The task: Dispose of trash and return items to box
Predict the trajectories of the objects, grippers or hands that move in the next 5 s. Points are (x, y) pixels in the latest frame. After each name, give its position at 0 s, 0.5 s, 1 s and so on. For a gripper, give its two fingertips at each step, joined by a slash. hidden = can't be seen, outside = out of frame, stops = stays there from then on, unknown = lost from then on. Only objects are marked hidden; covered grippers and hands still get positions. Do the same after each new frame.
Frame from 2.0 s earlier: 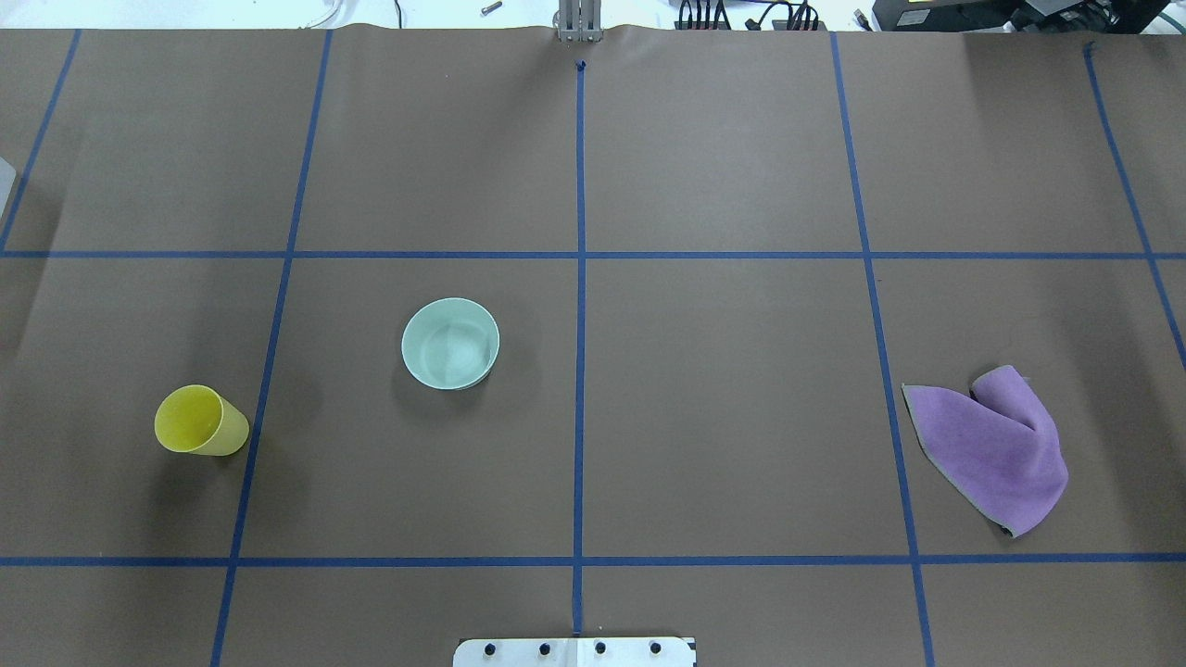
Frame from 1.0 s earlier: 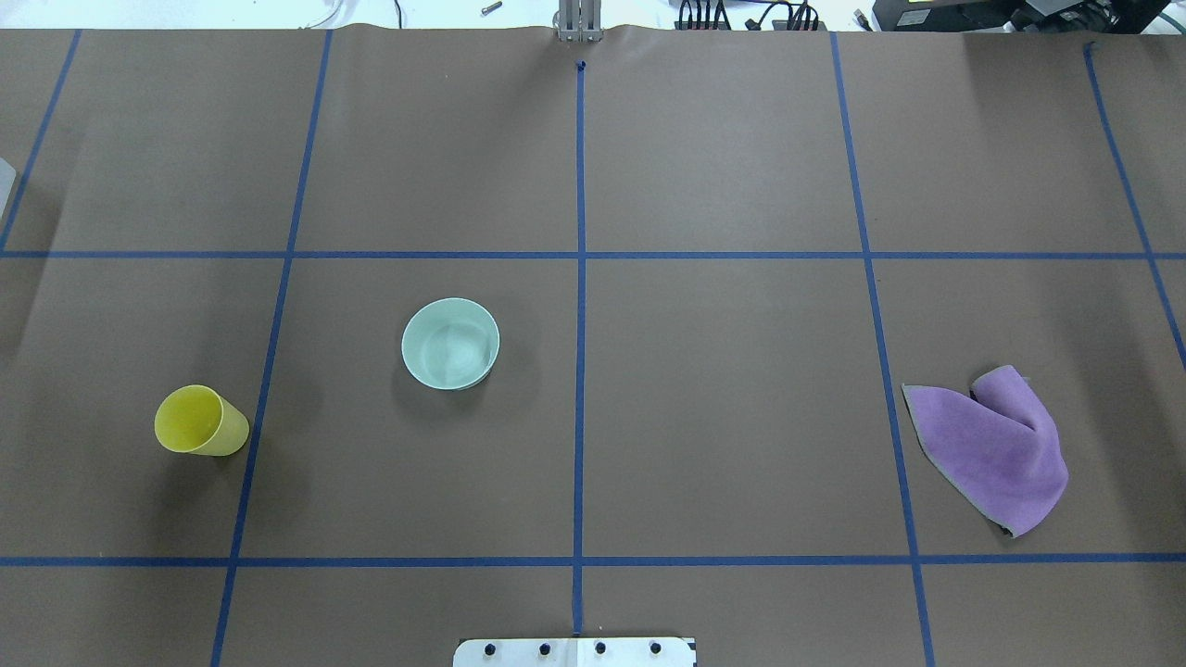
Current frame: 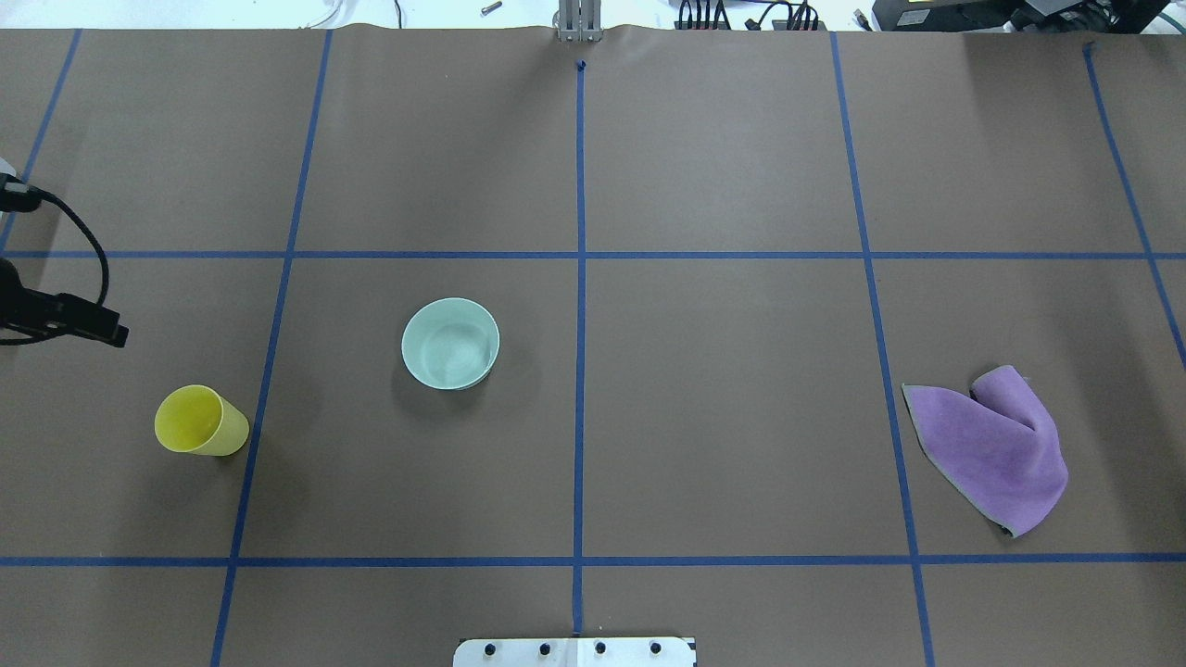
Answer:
yellow cup: (200, 421) (200, 421) (200, 421) (200, 421) (198, 418) (138, 363) (7, 274) hidden hidden hidden hidden
robot's left gripper: (52, 325)/(124, 335) (116, 375)/(190, 384) (134, 400)/(206, 408) (148, 406)/(211, 412) (191, 423)/(199, 424) (107, 356)/(109, 356) outside outside outside outside outside
robot's right gripper: outside outside outside outside outside outside (1135, 315)/outside (1055, 328)/(1137, 336) (1040, 336)/(1121, 342) (1038, 343)/(1119, 348) (1023, 360)/(1104, 362)

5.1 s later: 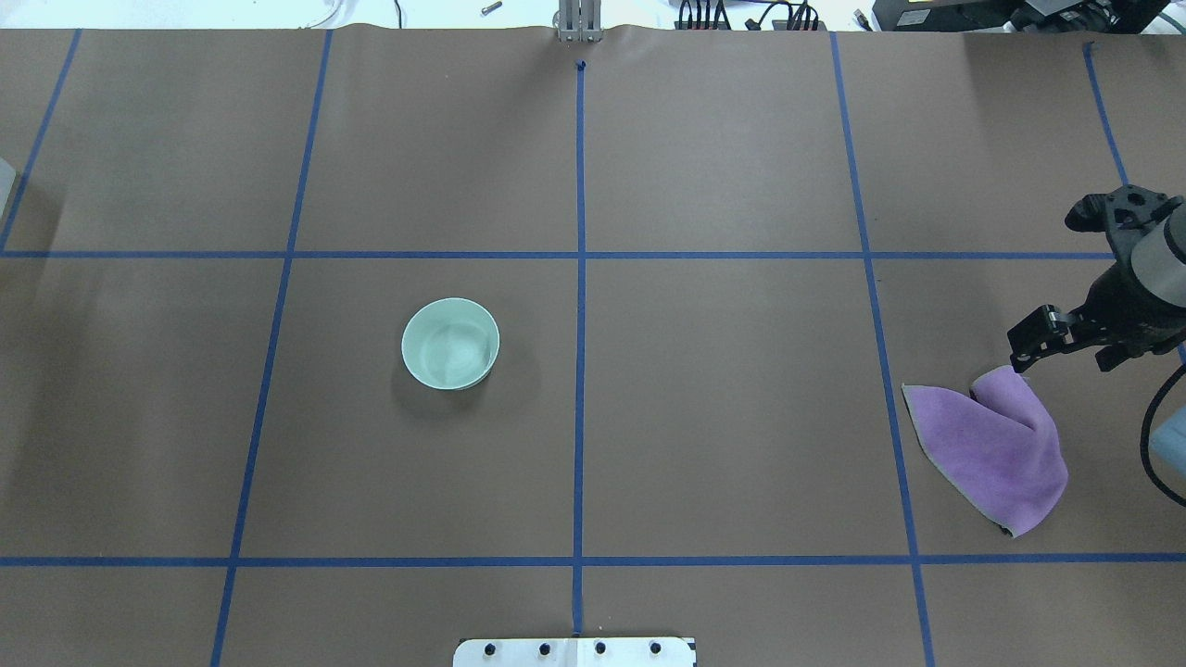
pale green bowl: (450, 343) (450, 343) (450, 343) (450, 343) (450, 343) (450, 343) (450, 343) (453, 340) (454, 319) (377, 225) (162, 178)
purple cloth: (995, 446) (995, 446) (995, 446) (995, 446) (1025, 426) (1121, 372) hidden hidden hidden hidden hidden
robot's left gripper: outside outside outside/(58, 160) (126, 229)/(197, 221) (233, 303)/(304, 294) (326, 341)/(395, 330) (362, 351)/(428, 339) (393, 357)/(438, 348) (421, 336)/(423, 335) (342, 248)/(344, 247) (138, 192)/(140, 192)
robot's right gripper: (1020, 364)/(1100, 365) (986, 390)/(1064, 389) (984, 417)/(1060, 414) (991, 427)/(1044, 425) (1053, 403)/(1055, 403) outside outside outside outside outside outside

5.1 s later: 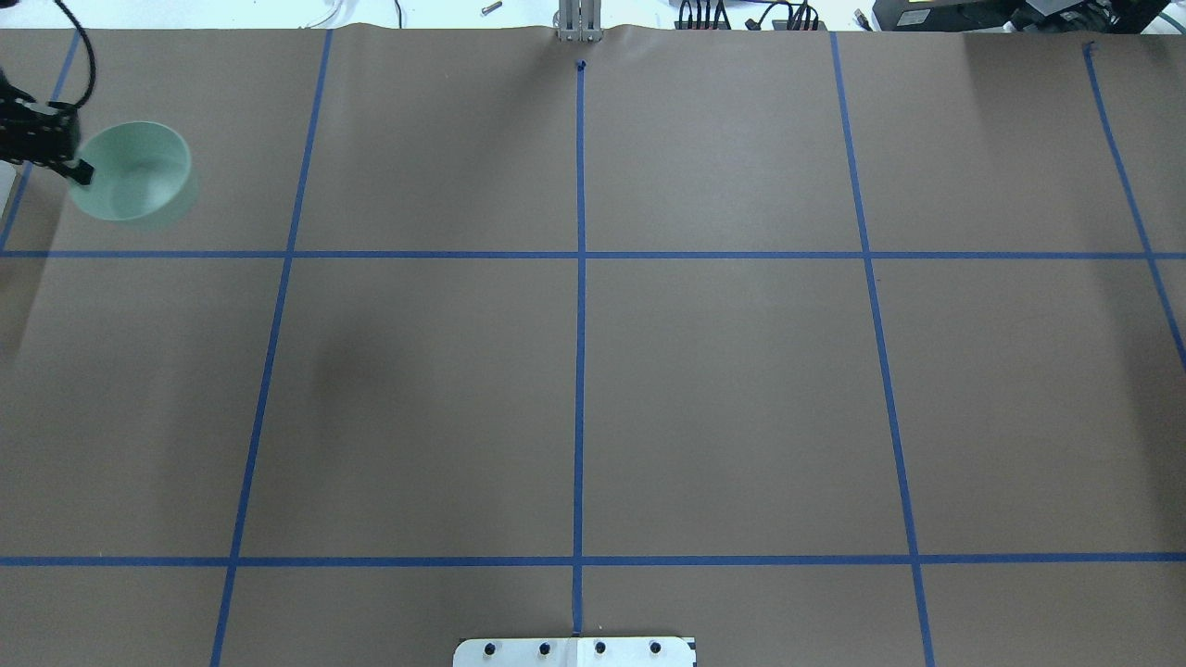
robot's left gripper: (103, 185)/(105, 185) outside outside outside outside outside outside outside outside outside outside

